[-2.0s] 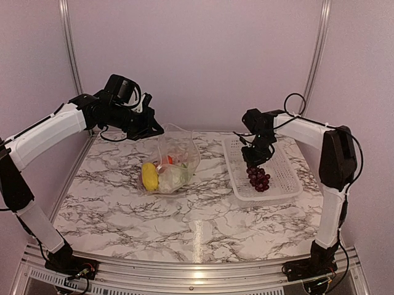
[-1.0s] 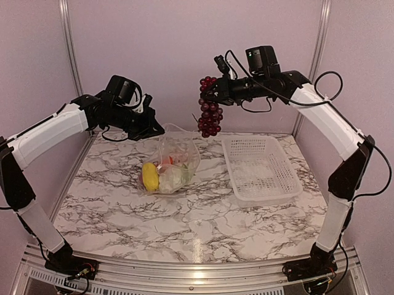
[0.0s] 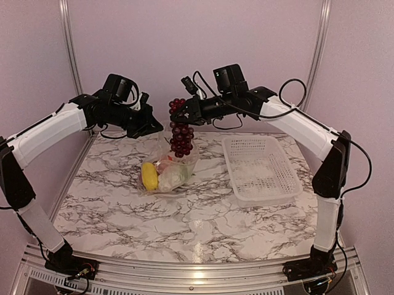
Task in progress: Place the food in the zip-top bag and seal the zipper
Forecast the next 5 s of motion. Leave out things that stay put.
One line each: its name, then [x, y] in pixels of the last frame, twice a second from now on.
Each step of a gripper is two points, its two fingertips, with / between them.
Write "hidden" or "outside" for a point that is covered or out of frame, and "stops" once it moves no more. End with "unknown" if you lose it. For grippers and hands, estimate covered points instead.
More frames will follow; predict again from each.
bunch of dark red grapes: [181, 129] [177, 153] [177, 152] [177, 152] [176, 159] [175, 158] [176, 157] [175, 155] [175, 155] [170, 162] [165, 188]
clear zip-top bag: [170, 164] [171, 164] [171, 163] [171, 163] [176, 162] [176, 162] [176, 161] [175, 160] [174, 160] [169, 167] [167, 195]
white cauliflower: [172, 177] [171, 179] [171, 179] [172, 179] [178, 182] [178, 181] [177, 180] [177, 179] [175, 179] [173, 180] [174, 204]
plump yellow vegetable: [149, 176] [148, 175] [148, 175] [149, 176] [156, 179] [156, 181] [156, 181] [156, 181] [157, 182] [151, 186] [151, 218]
red vegetable: [167, 162] [161, 167] [161, 167] [161, 167] hidden hidden hidden hidden hidden hidden [151, 234]
robot's left gripper: [162, 129]/[162, 129] [161, 128]/[161, 128] [161, 128]/[161, 128] [161, 127]/[163, 125] [126, 137]/[134, 137] [138, 166]/[144, 173] [154, 163]/[162, 172] [151, 165]/[159, 175] [158, 164]/[161, 167] [158, 150]/[158, 150] [159, 161]/[159, 161]
robot's right gripper: [171, 119]/[174, 120] [170, 131]/[180, 132] [187, 143]/[200, 143] [192, 152]/[192, 152] [199, 144]/[199, 144] [196, 142]/[196, 142] [196, 142]/[196, 142] [195, 140]/[195, 140] [194, 140]/[194, 140] [192, 111]/[199, 116] [178, 119]/[185, 120]

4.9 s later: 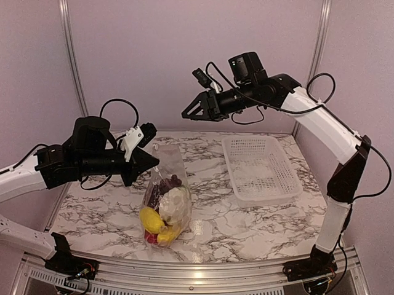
bunch of dark red grapes: [164, 189] [168, 182] [172, 182] [173, 185] stops
clear zip-top bag: [166, 197] [167, 189] [166, 184] stops
white cauliflower: [174, 205] [171, 200] [164, 199] [158, 199] [159, 200] stops
plump yellow vegetable: [151, 220] [146, 209] [142, 199] [140, 191] stops
red vegetable: [152, 235] [148, 227] hidden [174, 209] [175, 210] [175, 210] [174, 210] hidden hidden [175, 210] [175, 210]
robot's left gripper: [158, 162]/[158, 162] [160, 158]/[160, 158] [152, 152]/[152, 152] [157, 144]/[159, 147] [158, 150]/[159, 153] [158, 153]/[158, 153] [157, 155]/[157, 155] [158, 156]/[158, 156] [159, 157]/[159, 157] [160, 153]/[161, 154] [161, 152]/[161, 152]
robot's right gripper: [183, 116]/[190, 117] [169, 137]/[174, 133] [165, 159]/[166, 157] [162, 151]/[162, 151] [164, 152]/[164, 152] [162, 146]/[166, 141] [156, 137]/[162, 128] [156, 149]/[158, 144] [156, 148]/[157, 146] stops

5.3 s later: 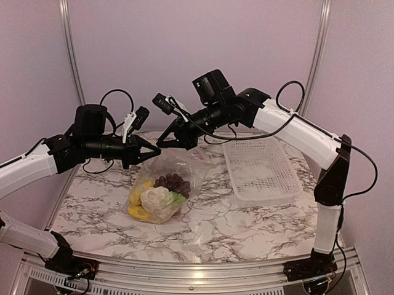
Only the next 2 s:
white cauliflower: [161, 201] [156, 200] [153, 200] stops
robot's left gripper: [160, 151]/[160, 151] [148, 148]/[148, 148] [143, 148]/[143, 148] [142, 148]/[142, 148] [141, 145]/[141, 146]
robot's right gripper: [158, 146]/[159, 145] [173, 151]/[174, 151] [195, 162]/[196, 161] [209, 170]/[209, 170] [213, 173]/[217, 169]

